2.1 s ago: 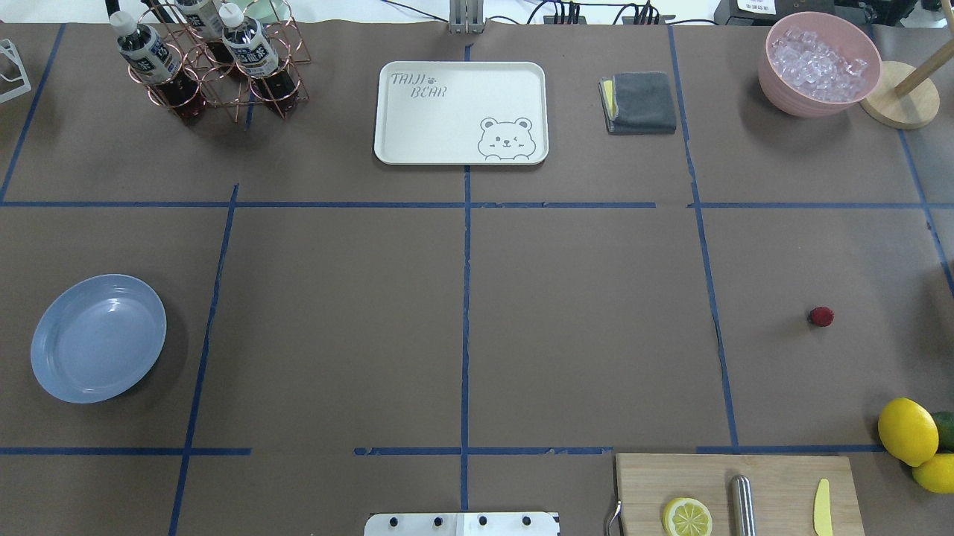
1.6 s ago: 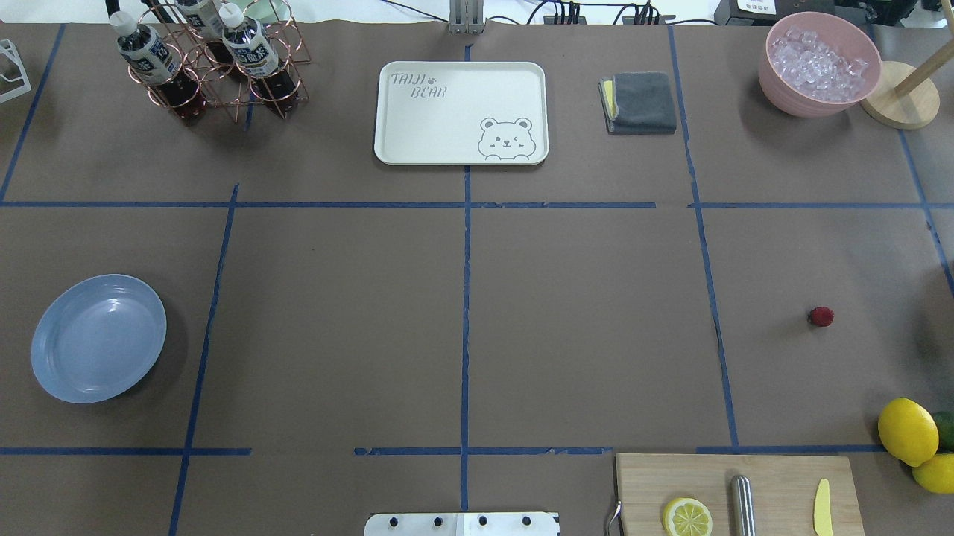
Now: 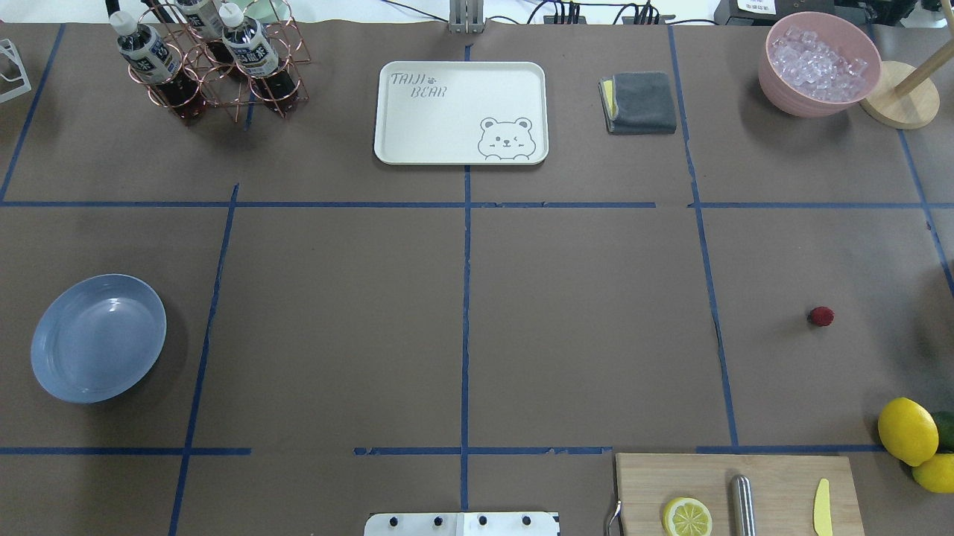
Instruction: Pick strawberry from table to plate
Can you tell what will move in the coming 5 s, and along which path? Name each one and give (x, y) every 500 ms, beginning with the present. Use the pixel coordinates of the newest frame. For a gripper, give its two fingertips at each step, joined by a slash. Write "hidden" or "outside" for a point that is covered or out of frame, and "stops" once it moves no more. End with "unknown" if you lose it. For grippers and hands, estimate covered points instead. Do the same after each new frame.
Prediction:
blue plate: (98, 338) (98, 338) (99, 338) (150, 318) (200, 299) (255, 285) (328, 295) (402, 306) (471, 316) stops
robot's left gripper: outside outside/(13, 313) (28, 326)/(54, 332) (41, 333)/(61, 339) (77, 323)/(79, 323) (214, 272)/(216, 272) (381, 288)/(383, 288) (413, 310)/(415, 310) (410, 312)/(412, 312) (396, 310)/(420, 310) (295, 237)/(347, 251)

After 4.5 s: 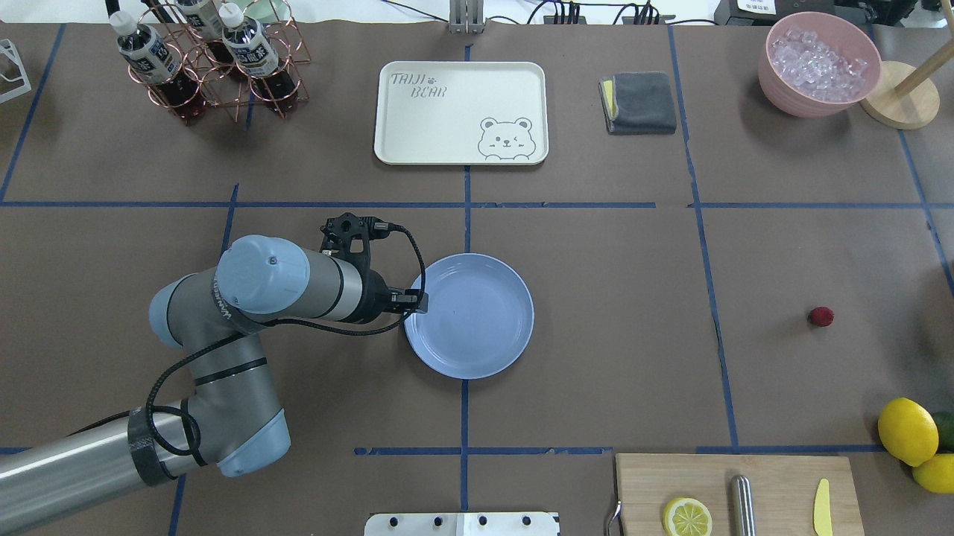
robot's left gripper: (394, 308)/(420, 309) (283, 228)/(335, 243) (5, 100)/(60, 134) outside outside outside stops
robot's right gripper: outside outside (946, 191)/outside (908, 211)/outside (873, 234)/(924, 220) (842, 262)/(895, 251) (815, 298)/(868, 287) (802, 313)/(851, 302) (798, 318)/(841, 307) (798, 317)/(832, 308) (795, 311)/(812, 306)

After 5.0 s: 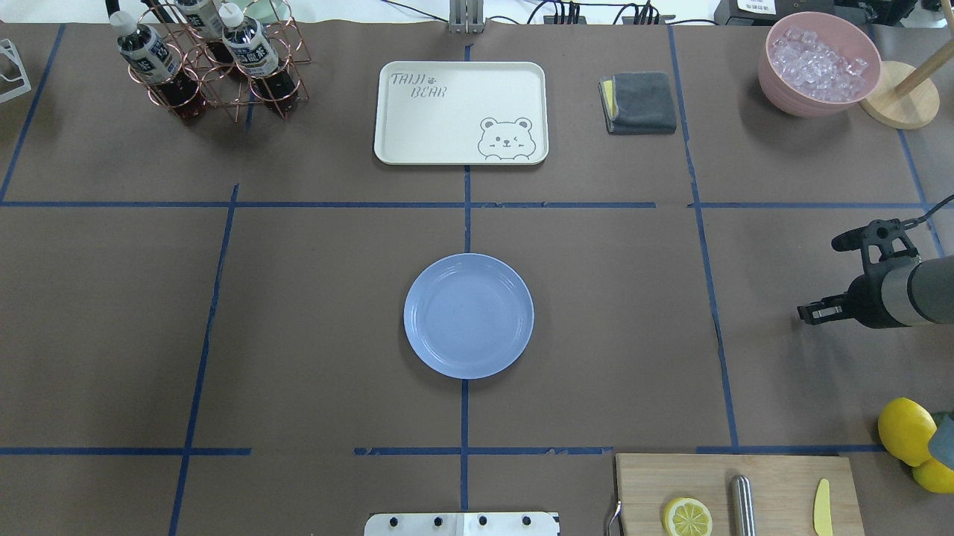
robot's right gripper: (797, 312)/(814, 307) (715, 277)/(734, 273) (552, 269)/(573, 269) (462, 284)/(482, 284) (454, 304)/(474, 304) (458, 309)/(477, 309) (450, 311)/(483, 311) (477, 250)/(534, 249) (724, 145)/(782, 131) outside outside

